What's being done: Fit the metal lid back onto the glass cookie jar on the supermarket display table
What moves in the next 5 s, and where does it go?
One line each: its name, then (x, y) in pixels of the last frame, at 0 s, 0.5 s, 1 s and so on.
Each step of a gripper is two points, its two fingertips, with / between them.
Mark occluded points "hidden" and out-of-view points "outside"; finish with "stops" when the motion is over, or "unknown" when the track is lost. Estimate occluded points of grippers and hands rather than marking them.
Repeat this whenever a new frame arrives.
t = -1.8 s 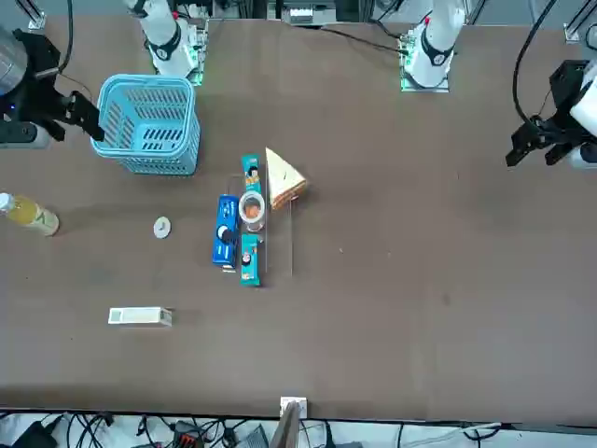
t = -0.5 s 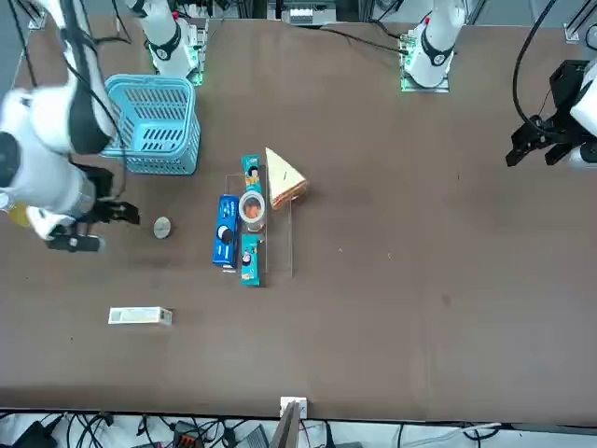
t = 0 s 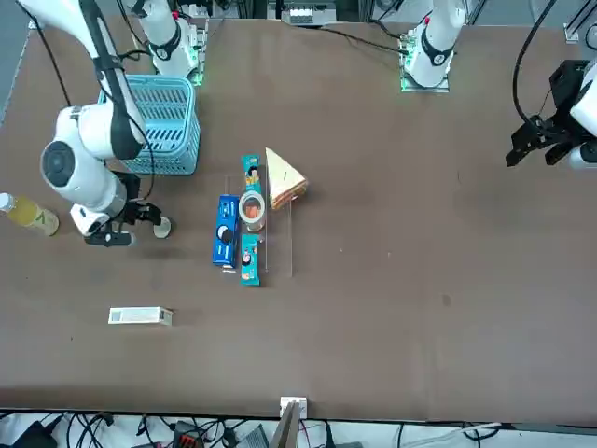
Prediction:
left gripper: (160, 223)/(132, 223) (172, 226)/(146, 227) (171, 225)/(148, 226) (170, 225)/(150, 225) (170, 225)/(152, 225) (170, 225)/(152, 225) (170, 225)/(153, 225) (170, 225)/(153, 225) (169, 226)/(155, 226) (166, 226)/(156, 226) (161, 228)/(152, 228)

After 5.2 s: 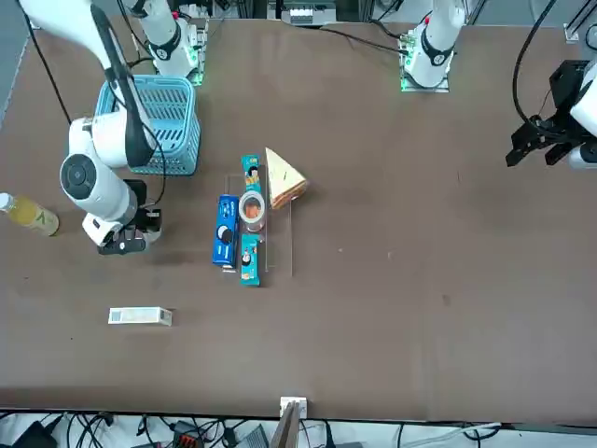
round metal lid: (152, 231) (174, 229) (222, 213) (242, 205) (251, 204) stops
left gripper: (158, 229)/(147, 229) (180, 225)/(169, 226) (229, 210)/(217, 211) (249, 202)/(236, 203) (258, 202)/(245, 203) stops

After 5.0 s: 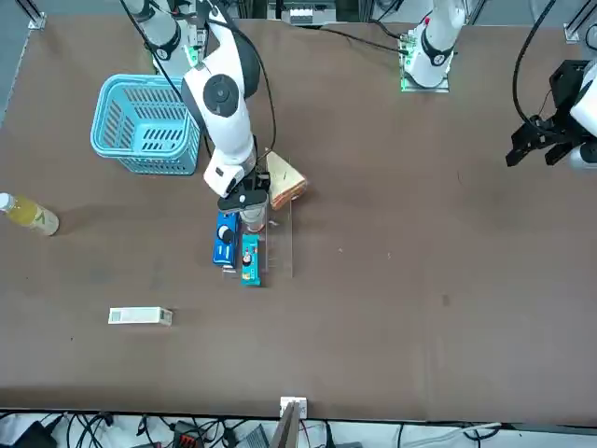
left gripper: (258, 204)/(245, 205) (260, 204)/(244, 205) (262, 204)/(242, 205) (264, 202)/(241, 203) (266, 198)/(239, 200) (267, 193)/(236, 195) (262, 185)/(230, 188) (228, 175)/(191, 179) (165, 155)/(125, 162) (108, 126)/(67, 134) (98, 105)/(54, 112)

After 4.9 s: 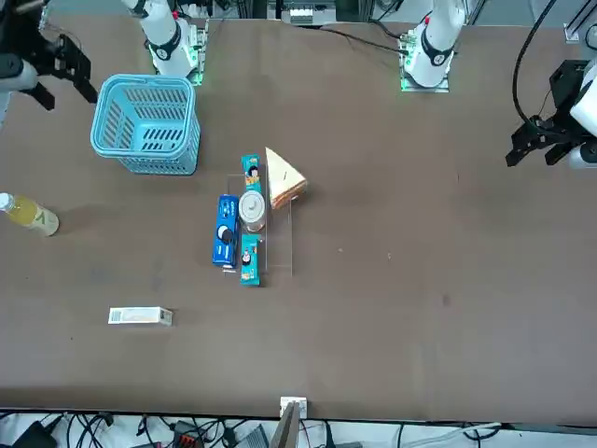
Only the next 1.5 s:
left gripper: (95, 102)/(51, 108) (105, 114)/(63, 121) (101, 130)/(60, 135) (96, 147)/(56, 149)

